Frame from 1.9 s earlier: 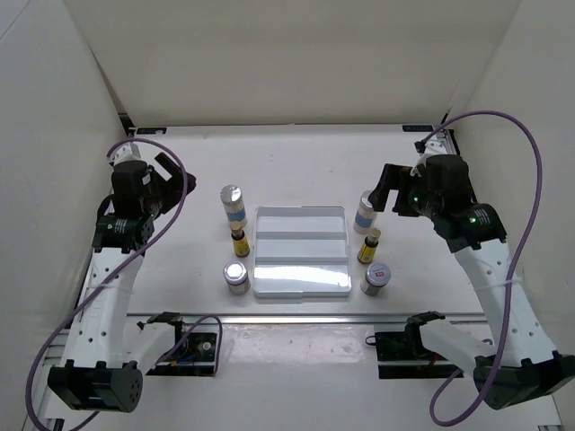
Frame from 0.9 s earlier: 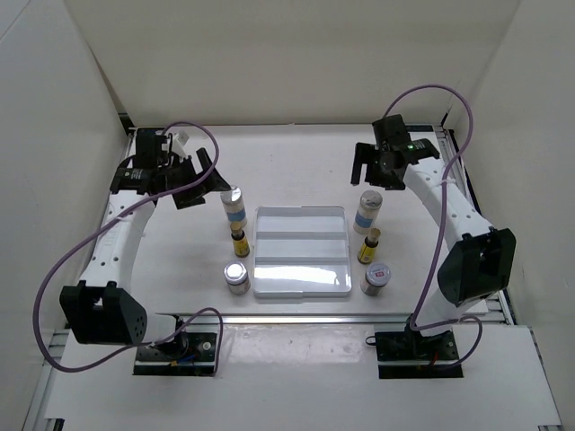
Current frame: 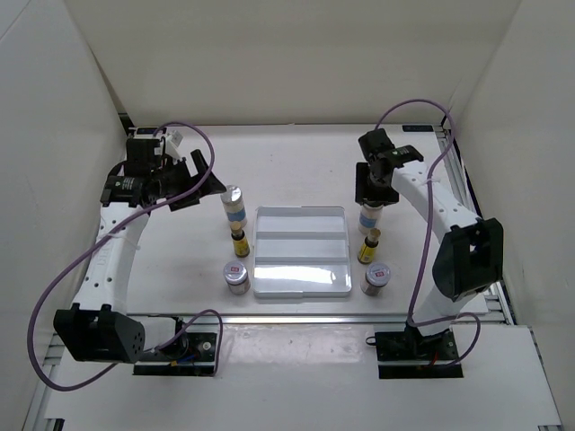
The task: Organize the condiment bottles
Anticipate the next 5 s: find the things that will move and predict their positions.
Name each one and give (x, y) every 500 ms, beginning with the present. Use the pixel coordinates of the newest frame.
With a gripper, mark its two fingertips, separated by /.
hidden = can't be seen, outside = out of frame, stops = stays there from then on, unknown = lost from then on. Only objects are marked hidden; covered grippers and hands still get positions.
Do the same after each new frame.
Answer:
tall blue-label shaker: (371, 211) (334, 199) (325, 206) stops
tall blue-label shaker: (234, 207) (234, 207) (234, 207) (234, 207) (234, 207) (234, 203) (243, 175) (280, 201) (277, 207) stops
robot's left gripper: (199, 200)/(224, 188) (195, 204)/(221, 192) (195, 205)/(221, 193) (207, 204)/(232, 192) (216, 200)/(243, 190) (222, 195)/(241, 189) (233, 163)/(254, 159) (271, 188)/(292, 188) (268, 193)/(289, 193) (265, 197)/(291, 197) (253, 177)/(284, 175)
robot's right gripper: (362, 203)/(384, 203) (323, 186)/(345, 181) (313, 201)/(334, 196) (311, 205)/(336, 199) (321, 193)/(355, 187) (333, 207)/(367, 200) (351, 212)/(387, 207) (360, 210)/(397, 207) (366, 219)/(401, 220) (364, 224)/(396, 225) (367, 237)/(386, 237)

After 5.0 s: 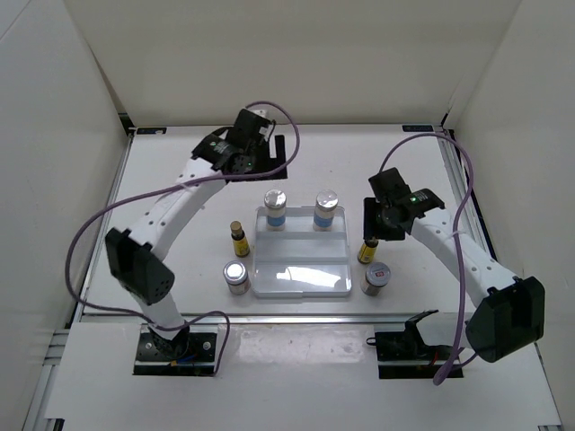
small yellow-label bottle: (369, 246) (368, 245) (352, 238) (339, 236) (331, 236) stops
small yellow-label bottle: (239, 240) (239, 240) (239, 240) (239, 240) (239, 240) (239, 240) (240, 239) (255, 230) (271, 237) stops
robot's left gripper: (252, 177)/(284, 175) (214, 190)/(246, 186) (209, 207)/(241, 203) (213, 209)/(245, 206) (219, 214)/(249, 211) (227, 223)/(247, 222) (232, 225)/(242, 224) (245, 213)/(256, 213) (265, 219)/(275, 221) (265, 221)/(285, 223) (254, 210)/(286, 213)
robot's right gripper: (367, 237)/(386, 238) (372, 238)/(383, 238) (355, 221)/(366, 220) (336, 226)/(346, 224) (318, 223)/(348, 218) (331, 200)/(365, 196) (335, 207)/(370, 203) (340, 215)/(375, 210) (354, 226)/(389, 224) (354, 254)/(388, 256) (358, 267)/(391, 274)

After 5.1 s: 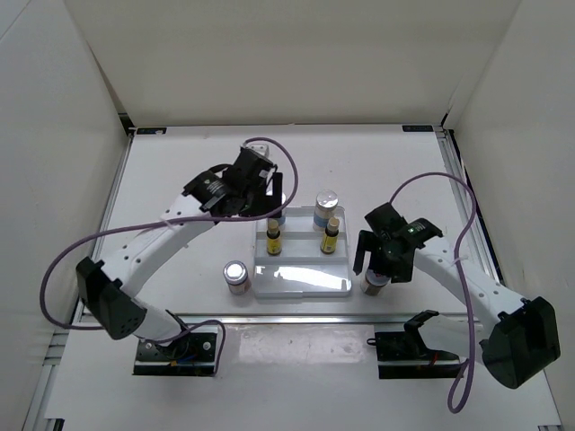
short silver-lid jar: (376, 278) (370, 277) (356, 264) (338, 264) (331, 268) stops
short silver-lid jar: (236, 277) (236, 277) (236, 277) (236, 277) (236, 277) (236, 277) (236, 277) (235, 275) (235, 269) (261, 261) (268, 262)
robot's left gripper: (244, 208)/(276, 210) (214, 240)/(246, 238) (209, 246)/(241, 241) (206, 247)/(238, 242) (201, 246)/(233, 239) (205, 257)/(235, 249) (219, 267)/(249, 260) (220, 276)/(249, 269) (220, 253)/(244, 247) (249, 254)/(274, 254) (258, 255)/(282, 254)
robot's right gripper: (358, 272)/(391, 280) (361, 272)/(384, 279) (345, 263)/(368, 266) (327, 265)/(350, 264) (320, 267)/(346, 265) (318, 241)/(350, 239) (336, 236)/(370, 236) (340, 236)/(374, 237) (342, 235)/(376, 236) (351, 235)/(385, 238) (355, 233)/(388, 237)

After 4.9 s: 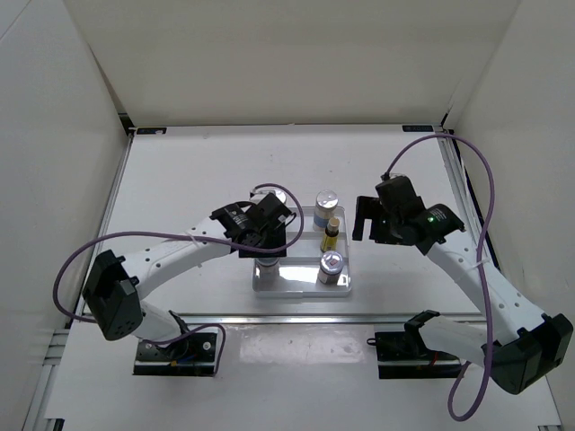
robot's left gripper: (256, 254)/(281, 253) (261, 262)/(284, 260) (259, 266)/(283, 264) (258, 266)/(281, 263) (258, 260)/(289, 257) (235, 216)/(269, 214) (156, 189)/(191, 174) (145, 200)/(180, 184) (148, 202)/(182, 185) (157, 204)/(189, 187) (166, 211)/(199, 198)
robot's right gripper: (354, 234)/(388, 237) (356, 233)/(389, 237) (354, 233)/(387, 237) (352, 233)/(384, 237) (353, 232)/(385, 236) (356, 233)/(388, 237) (360, 227)/(394, 231) (365, 225)/(399, 229) (371, 221)/(405, 226) stops

